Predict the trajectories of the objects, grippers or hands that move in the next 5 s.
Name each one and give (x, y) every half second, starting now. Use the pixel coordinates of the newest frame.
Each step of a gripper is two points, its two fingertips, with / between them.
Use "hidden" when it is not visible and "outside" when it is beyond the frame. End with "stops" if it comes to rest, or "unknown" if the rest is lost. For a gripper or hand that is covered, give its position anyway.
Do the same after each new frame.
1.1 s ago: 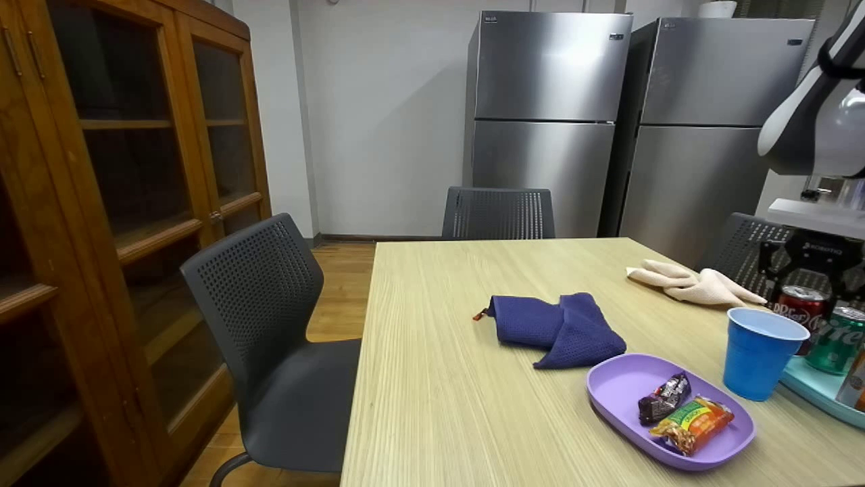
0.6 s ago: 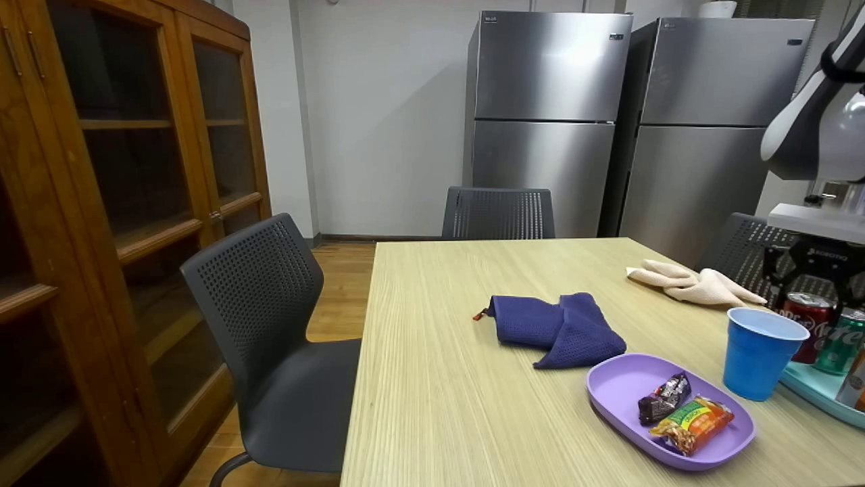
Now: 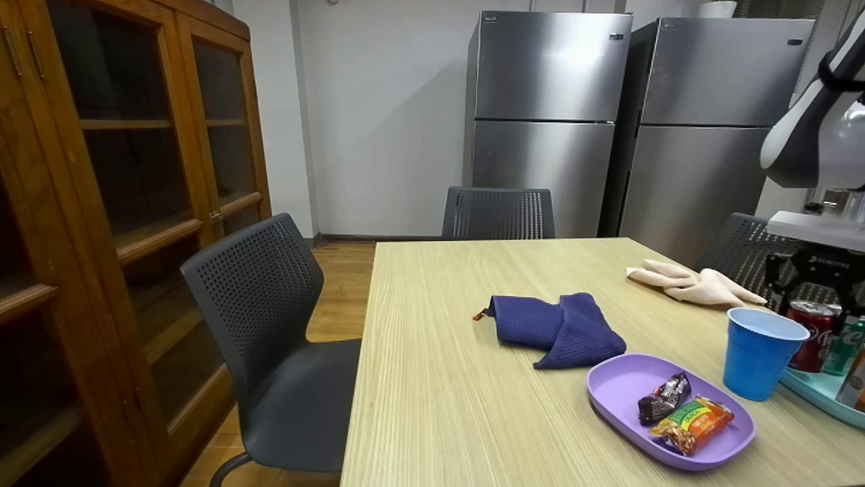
gripper: (835, 333)/(785, 318) (846, 341)/(794, 326) (846, 342)/(794, 328) (843, 340)/(792, 326) (840, 340)/(789, 326) (832, 339)/(782, 325) (846, 337)/(773, 318) (846, 331)/(772, 311) (851, 306)/(777, 288) (847, 279)/(772, 262) (839, 250)/(763, 237)

